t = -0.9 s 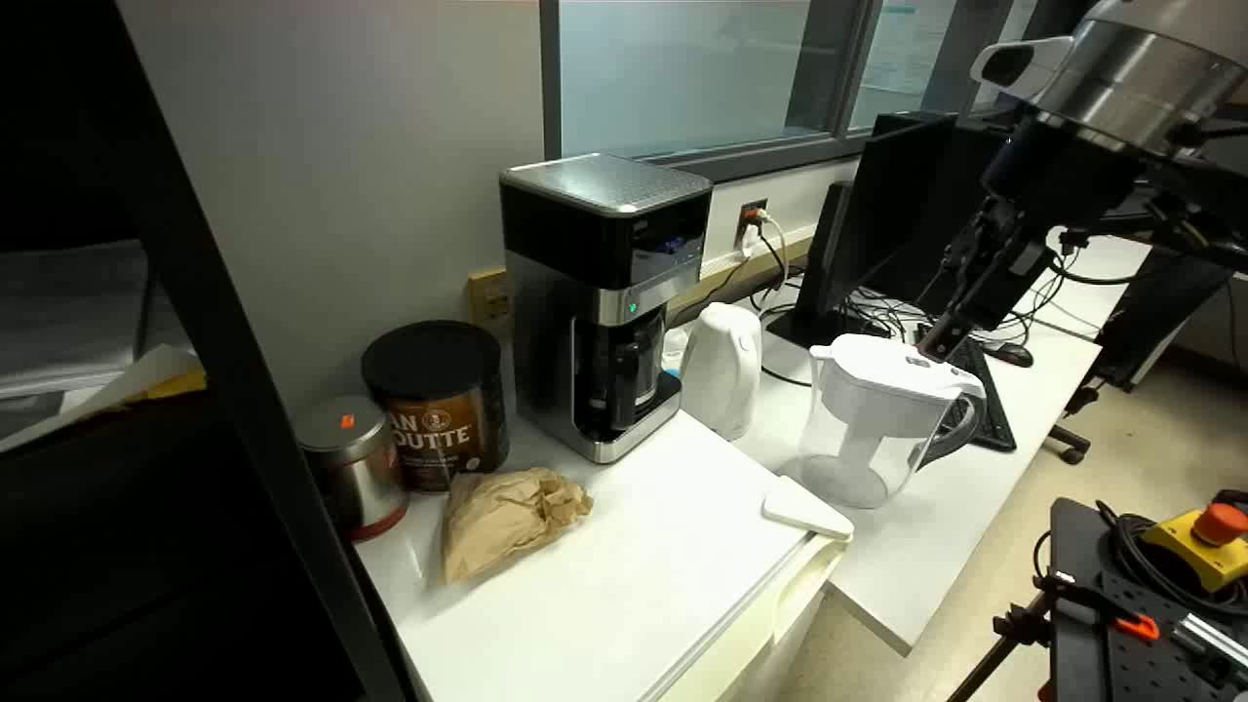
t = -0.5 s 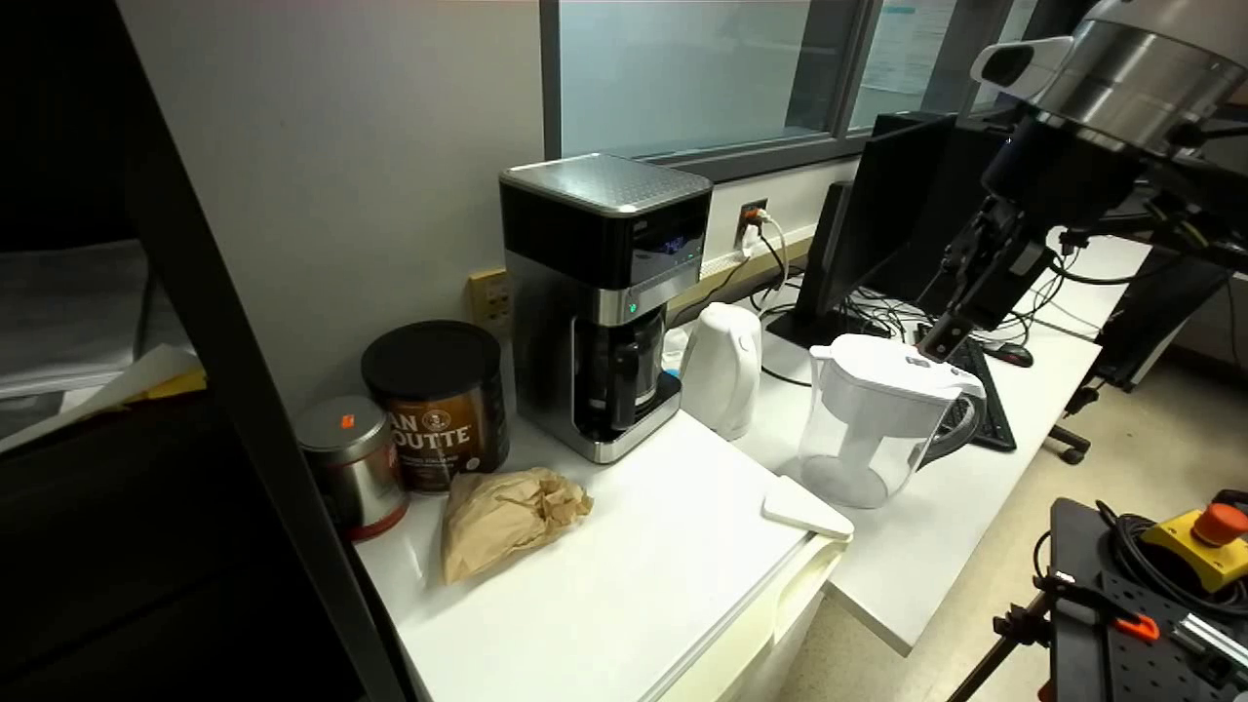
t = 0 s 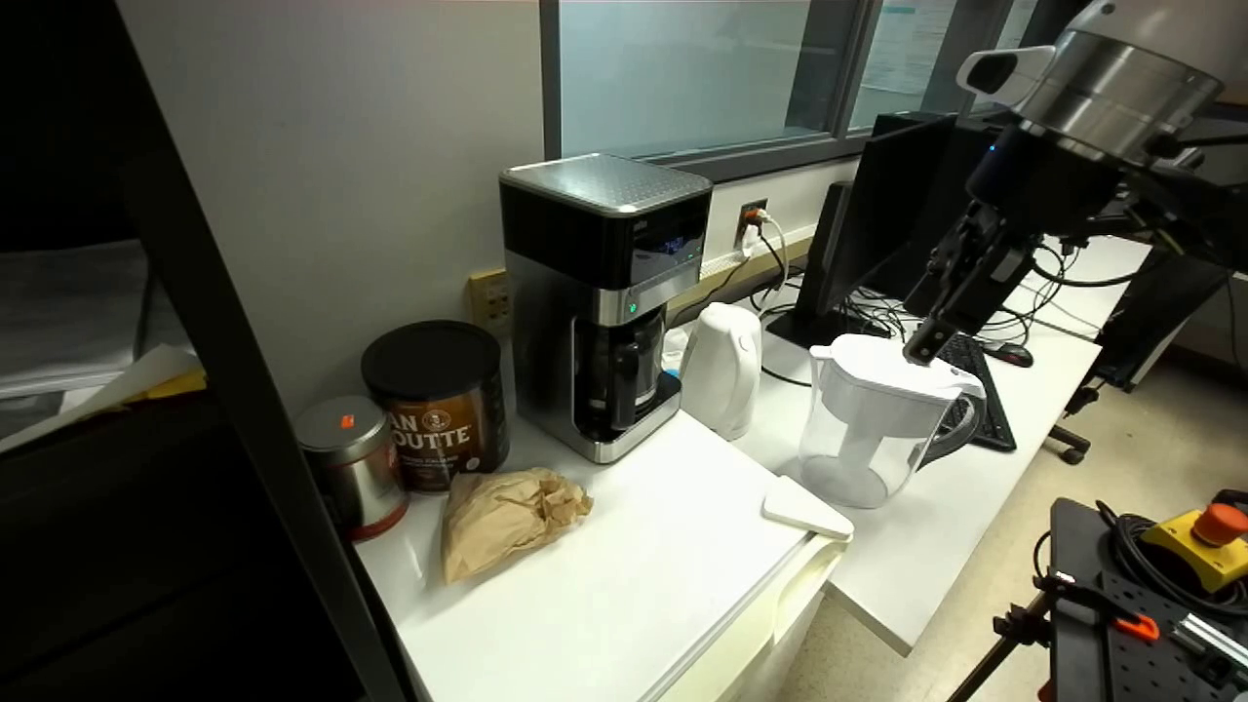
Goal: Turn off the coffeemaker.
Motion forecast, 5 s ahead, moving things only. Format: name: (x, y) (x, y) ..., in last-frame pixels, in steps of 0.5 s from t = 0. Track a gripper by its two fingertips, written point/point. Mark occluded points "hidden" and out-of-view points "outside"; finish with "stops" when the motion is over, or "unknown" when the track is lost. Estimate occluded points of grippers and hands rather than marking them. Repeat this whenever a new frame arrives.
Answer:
gripper: (911, 313)/(909, 357) (829, 315)/(822, 348) (746, 316)/(743, 322) (695, 307)/(695, 308) (654, 312)/(654, 312) (636, 321)/(635, 322) (636, 323)/(635, 323) (634, 321)/(634, 321) (630, 313)/(629, 314) (646, 322)/(645, 323) (707, 329)/(707, 330)

